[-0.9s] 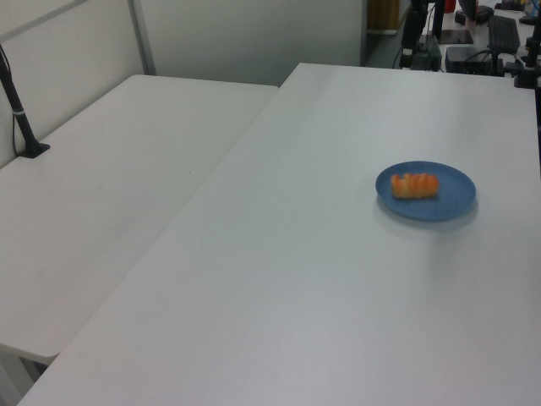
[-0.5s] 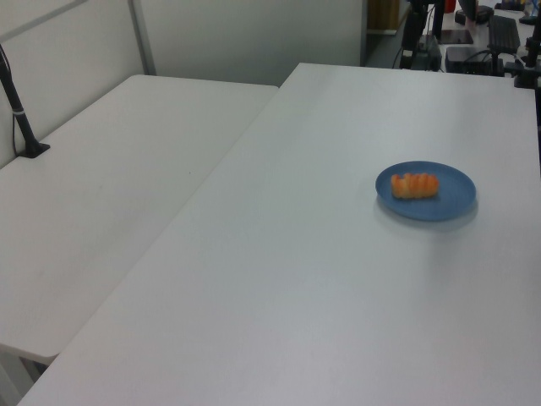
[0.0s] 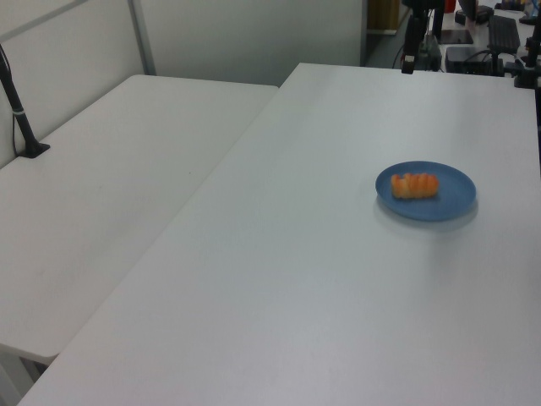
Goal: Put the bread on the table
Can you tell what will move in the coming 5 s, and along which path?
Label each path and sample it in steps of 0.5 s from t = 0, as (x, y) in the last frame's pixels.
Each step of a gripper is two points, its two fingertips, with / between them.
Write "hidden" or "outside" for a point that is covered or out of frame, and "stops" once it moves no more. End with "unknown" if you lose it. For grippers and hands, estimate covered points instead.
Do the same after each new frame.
golden bread roll: (414, 186) (414, 186) (414, 186) (414, 186) (414, 186) (415, 186) (417, 183) (421, 148) (426, 142) (462, 219) (454, 287)
gripper: (413, 61)/(408, 74) (419, 76)/(415, 90) (431, 101)/(434, 116) (430, 144)/(434, 160) (416, 166)/(420, 186) (415, 181)/(419, 200) (419, 188)/(421, 196) (424, 157)/(427, 164) (426, 145)/(429, 154) (461, 213)/(466, 227) (463, 304)/(467, 321)

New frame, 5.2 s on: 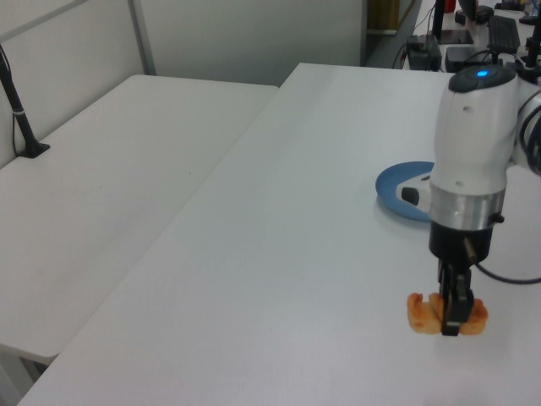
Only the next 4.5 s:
golden bread roll: (447, 315) (435, 353) (437, 375) (436, 378) (432, 375) stops
gripper: (448, 318)/(451, 334) (433, 356)/(435, 373) (439, 379)/(440, 398) (436, 372)/(436, 404) (423, 350)/(421, 392) (400, 266)/(388, 300) (398, 169)/(380, 192) (417, 90)/(397, 105) (416, 68)/(404, 81) (406, 81)/(398, 97)

